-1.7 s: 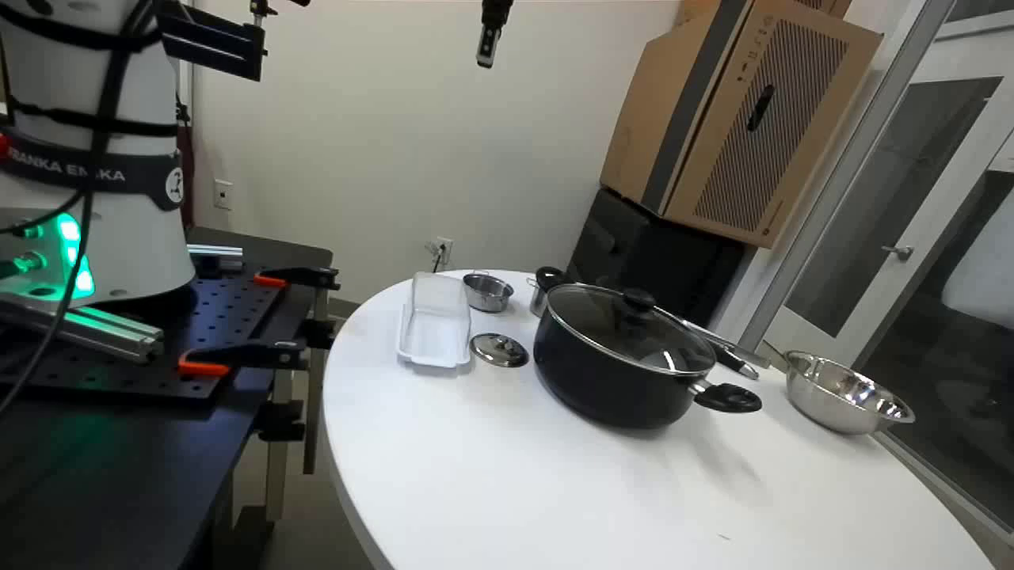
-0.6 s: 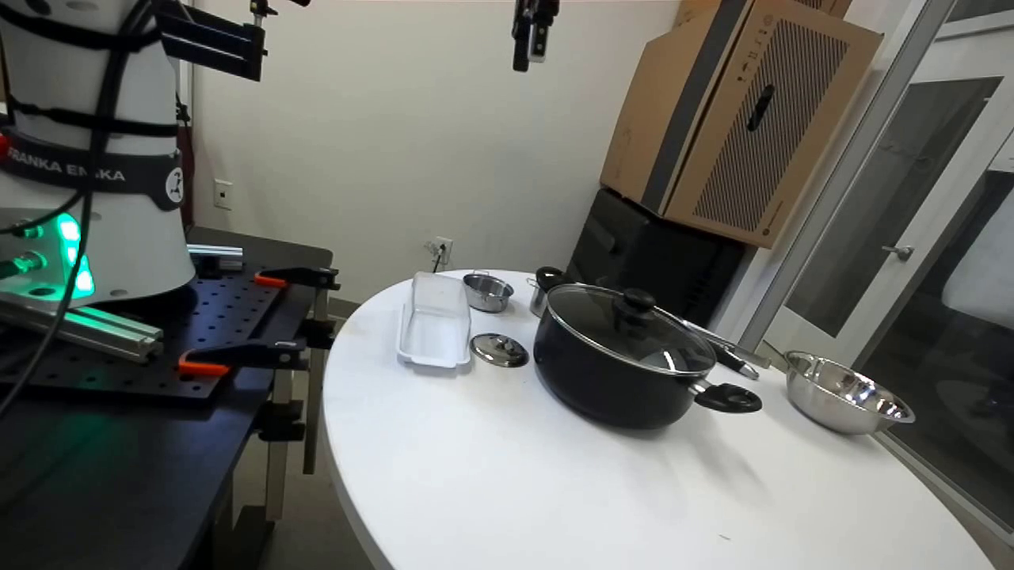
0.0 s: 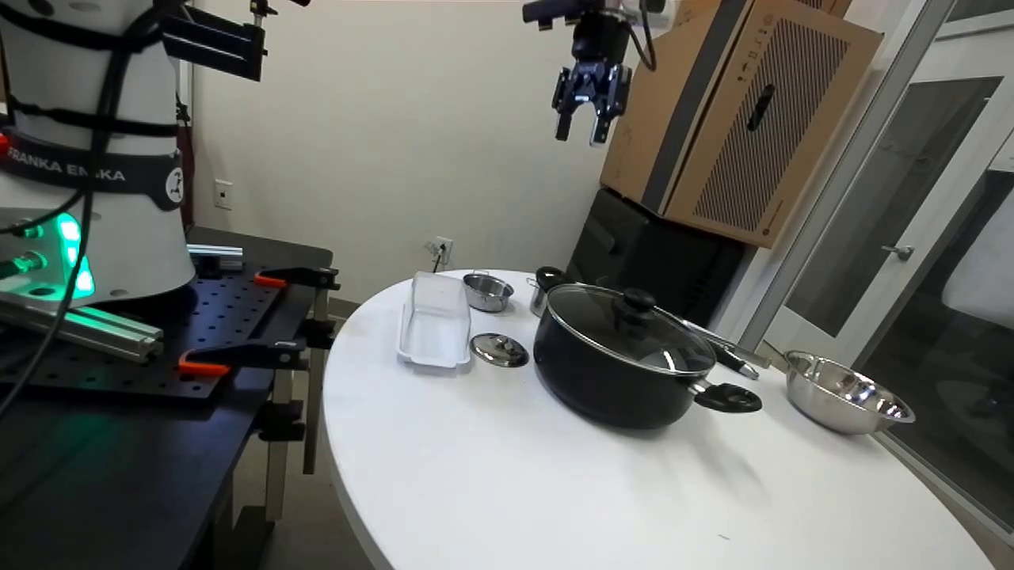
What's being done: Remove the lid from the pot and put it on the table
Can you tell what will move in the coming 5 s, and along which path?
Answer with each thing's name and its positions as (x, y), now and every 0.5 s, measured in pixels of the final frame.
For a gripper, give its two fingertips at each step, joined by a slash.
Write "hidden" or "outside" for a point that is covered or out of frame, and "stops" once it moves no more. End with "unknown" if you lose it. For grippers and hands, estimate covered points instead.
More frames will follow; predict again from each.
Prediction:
gripper: (596, 147)/(563, 142) (593, 209)/(562, 195) (591, 229)/(562, 216) (595, 229)/(566, 215) (601, 234)/(573, 221) (589, 259)/(562, 243) (584, 270)/(558, 253) (583, 278)/(559, 261) (580, 285)/(559, 270) (575, 284)/(560, 273) (568, 285)/(560, 278)

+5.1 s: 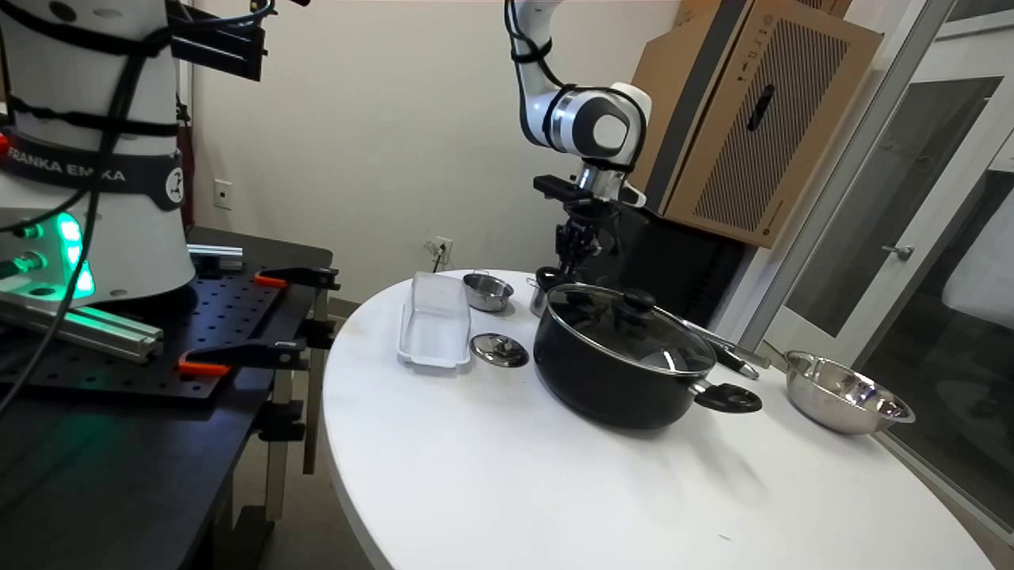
small steel lid with knob: (562, 288) (573, 273) (586, 253) (576, 250) (558, 253) (535, 290) (510, 333) (501, 362) (512, 372) (501, 390) (488, 409)
gripper: (567, 285)/(561, 280) (565, 283)/(565, 283) (591, 254)/(590, 253) (613, 232)/(613, 232) (574, 250)/(574, 250) (518, 297)/(518, 297) (518, 336)/(518, 336) (510, 367)/(509, 366) (524, 378)/(524, 378) (503, 393)/(503, 393) (496, 408)/(498, 408)

